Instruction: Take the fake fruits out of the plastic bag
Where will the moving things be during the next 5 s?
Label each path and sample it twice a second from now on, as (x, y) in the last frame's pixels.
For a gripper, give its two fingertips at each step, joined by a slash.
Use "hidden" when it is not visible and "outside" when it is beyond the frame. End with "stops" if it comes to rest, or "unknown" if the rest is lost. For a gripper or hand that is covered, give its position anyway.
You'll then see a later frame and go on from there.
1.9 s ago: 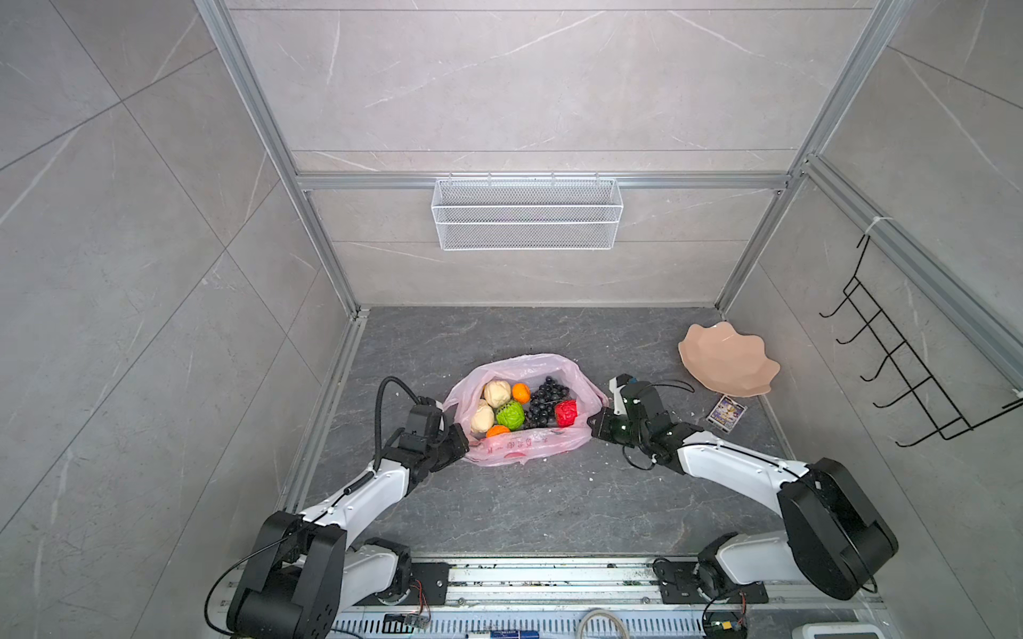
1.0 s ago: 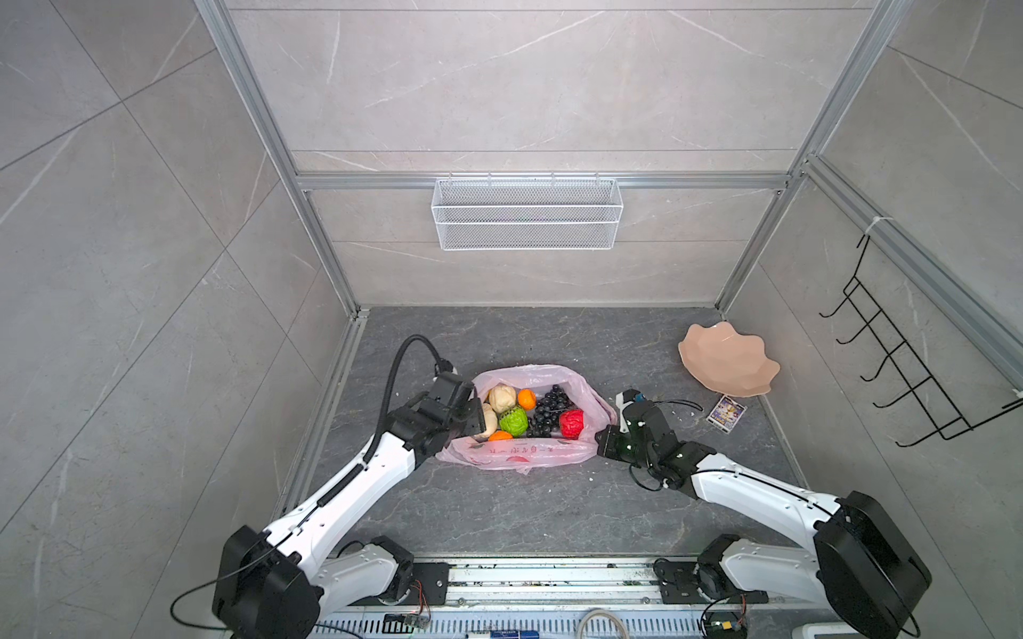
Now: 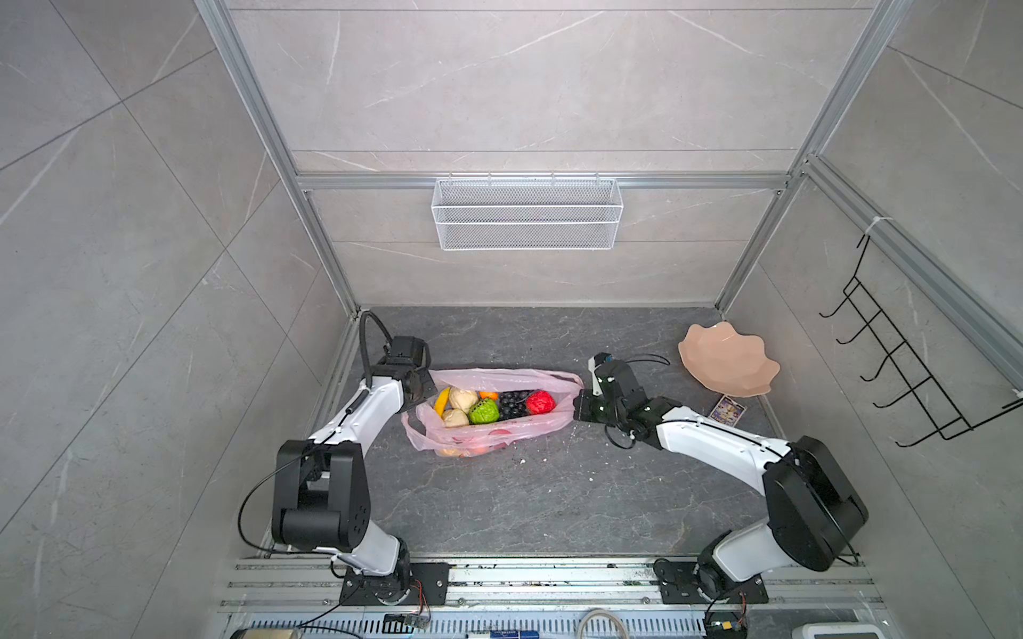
pink plastic bag: (489, 411) (494, 419) (480, 405) (471, 398) (470, 397) (478, 396) stops
red apple: (540, 403) (539, 403) (527, 393) (514, 383) stops
bumpy green fruit: (483, 412) (483, 414) (474, 406) (462, 401) (459, 400) (463, 401) stops
round beige fruit: (464, 399) (464, 403) (454, 392) stops
small orange fruit: (488, 396) (488, 398) (478, 386) (464, 381) stops
small orange fruit: hidden (483, 435) hidden (460, 417) (462, 418) (467, 419) stops
dark grape bunch: (513, 404) (511, 404) (502, 393) (490, 386) stops
left gripper: (427, 387)/(428, 393) (448, 411)/(449, 417) (436, 395)/(438, 401) (428, 394)/(429, 400) (429, 398)/(431, 404) (436, 400)/(438, 406) stops
right gripper: (575, 406)/(575, 399) (566, 417)/(567, 411) (550, 404)/(550, 398) (537, 393)/(537, 386) (537, 391)/(537, 378) (586, 385)/(590, 367) (658, 379)/(666, 362) (697, 381)/(708, 369) stops

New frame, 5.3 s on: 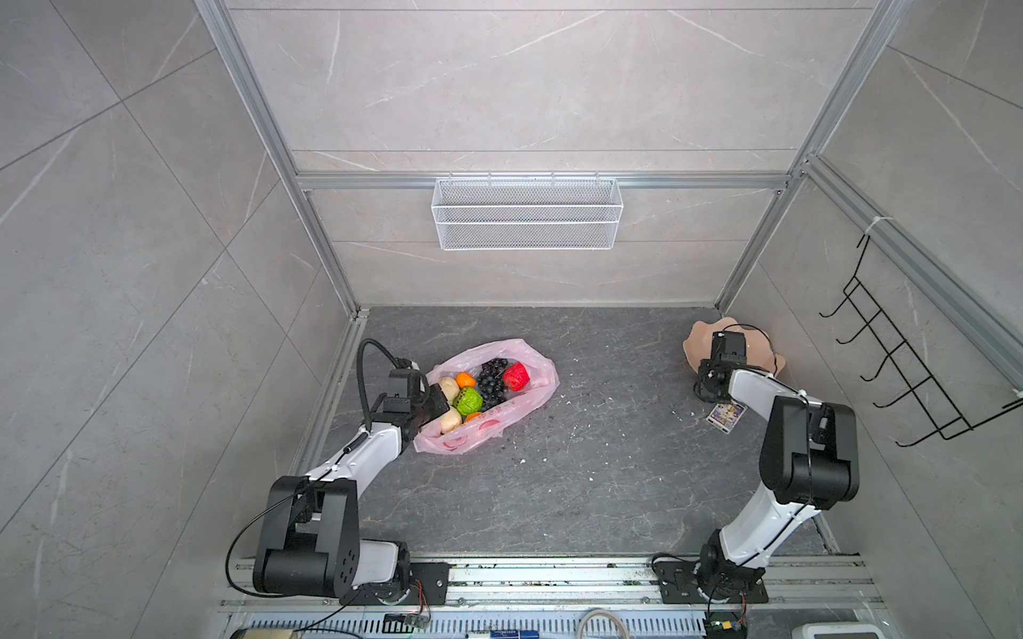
peach scalloped bowl: (734, 353) (734, 354) (734, 355) (725, 354) (709, 353) (655, 379) (634, 433) (620, 469) stops
right gripper: (700, 374)/(706, 369) (700, 374)/(706, 370) (700, 375)/(706, 371) (698, 378)/(704, 373) (697, 382)/(702, 377) (673, 409)/(678, 404) (660, 469)/(664, 464) (656, 501)/(659, 494) (672, 495)/(661, 473) (661, 424)/(660, 406) (573, 380)/(578, 363)

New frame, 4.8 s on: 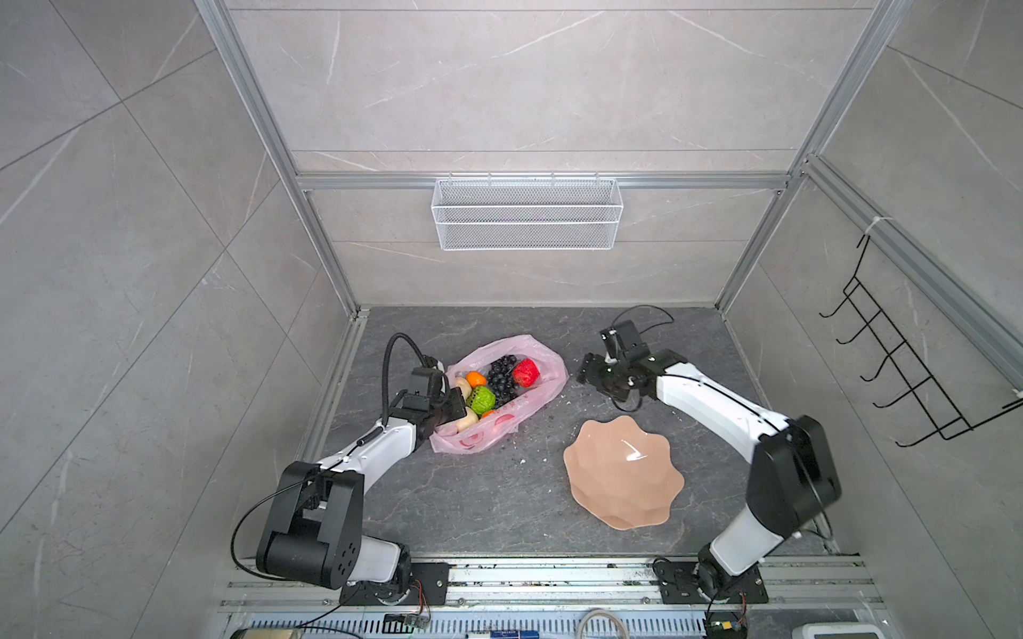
pink plastic bag: (499, 395) (503, 393) (515, 394) (520, 393) stops
red apple: (526, 372) (530, 371) (545, 373) (550, 374) (550, 374) (549, 374) (548, 373) (547, 372) (549, 372) (550, 372) hidden
bumpy green fruit: (481, 399) (488, 399) (502, 399) stops
beige pear: (465, 420) (473, 419) (486, 417) stops
round beige fruit: (460, 388) (466, 388) (480, 387) stops
small orange fruit: (475, 380) (480, 380) (495, 380) (500, 379) stops
small orange fruit: (488, 417) (495, 416) (510, 415) stops
dark grape bunch: (502, 379) (507, 377) (521, 380) stops
left gripper: (462, 403)/(464, 409) (469, 403)/(470, 409) (480, 403)/(482, 409) stops
right gripper: (579, 382)/(585, 361) (561, 376)/(565, 368) (569, 384)/(571, 377) (576, 381)/(580, 371) (558, 371)/(568, 361) (546, 369)/(562, 372) (539, 368)/(559, 381) (537, 366)/(558, 380) (539, 366)/(558, 381) (539, 366)/(559, 382) (540, 380)/(561, 388)

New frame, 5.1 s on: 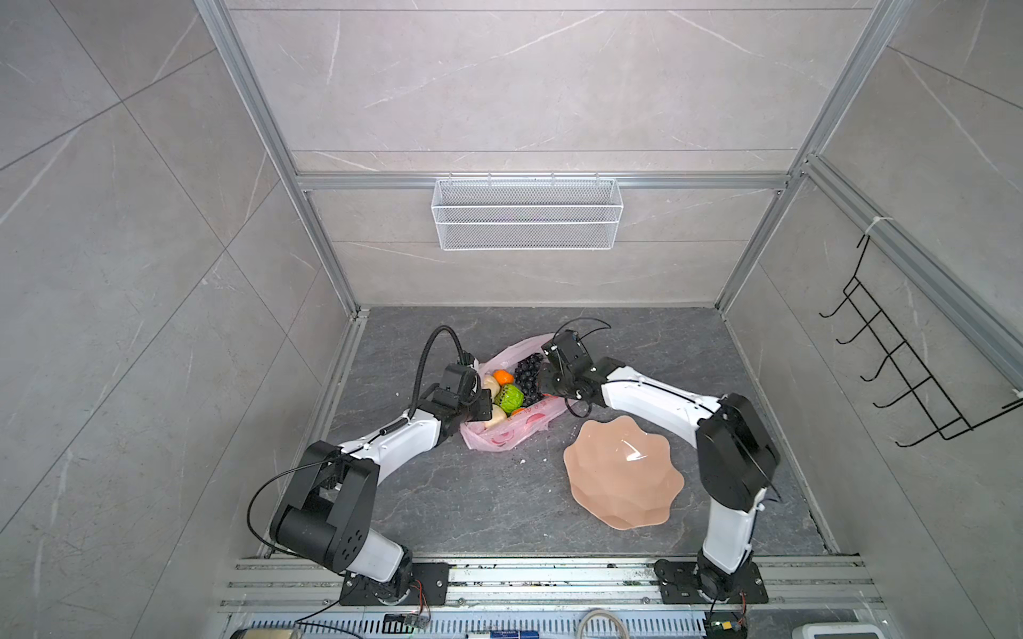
red apple: hidden (587, 423) (604, 440) (614, 448) (605, 445) (600, 445) (602, 451) stops
right gripper: (540, 383)/(561, 390) (575, 428)/(599, 423) (591, 446)/(617, 442) (601, 453)/(627, 450) (591, 449)/(619, 447) (583, 448)/(617, 447) (582, 450)/(625, 450) (569, 430)/(610, 428) (528, 400)/(562, 396) (497, 397)/(527, 399) (497, 399)/(526, 401)

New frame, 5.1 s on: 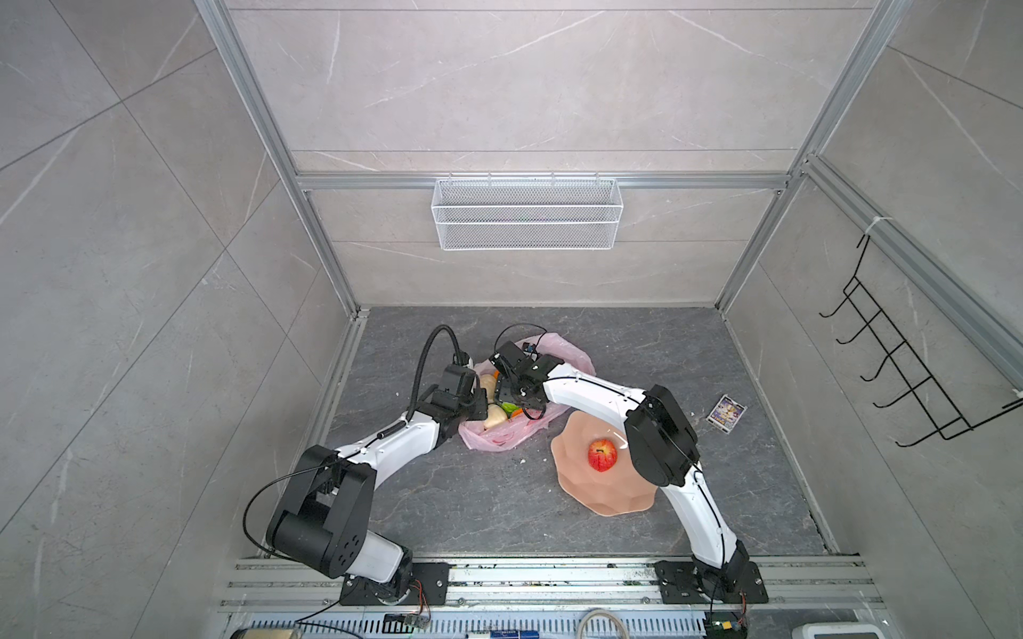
bumpy green fruit: (510, 401) (510, 401) (511, 399) (537, 401) hidden hidden (635, 474) hidden (622, 471) stops
right gripper: (497, 399)/(526, 401) (497, 399)/(525, 401) (499, 398)/(526, 399) (524, 399)/(551, 401) (574, 425)/(600, 423) (607, 468)/(630, 457) (620, 481)/(644, 471) (604, 475)/(634, 465) (571, 454)/(603, 447) (527, 432)/(557, 429) (483, 409)/(511, 411)

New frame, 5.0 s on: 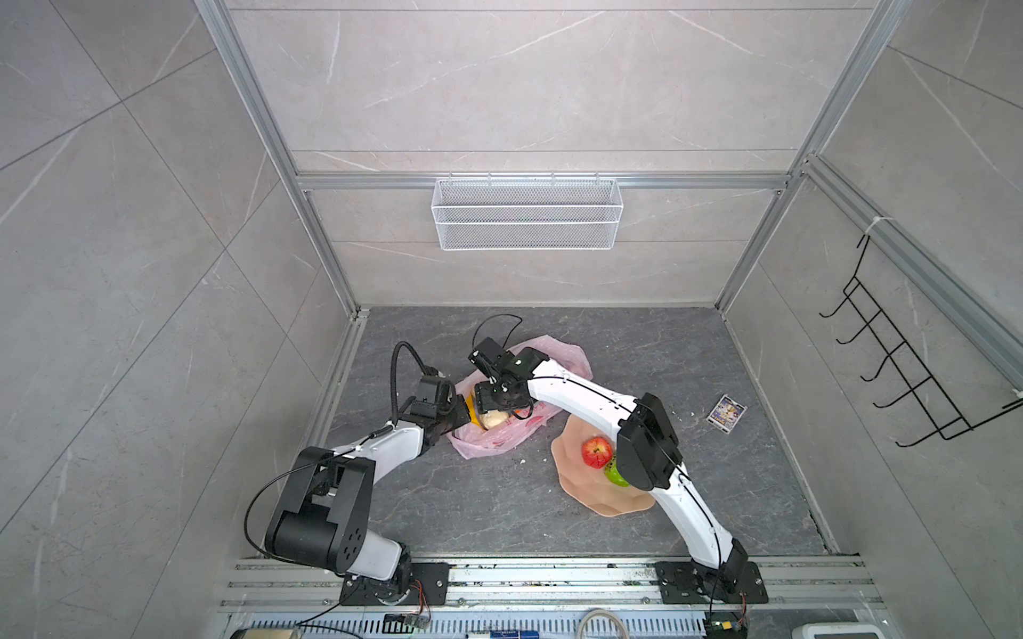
beige pear: (494, 417) (494, 419) (495, 420) hidden hidden (540, 399) (579, 433) (599, 450) (603, 457) (604, 460) (604, 465)
right gripper: (483, 409)/(511, 411) (481, 418)/(509, 416) (482, 423)/(508, 419) (486, 420)/(511, 416) (491, 415)/(515, 411) (531, 409)/(551, 401) (569, 443)/(590, 436) (588, 457)/(610, 455) (593, 461)/(615, 463) (595, 462)/(615, 470) (593, 462)/(617, 473)

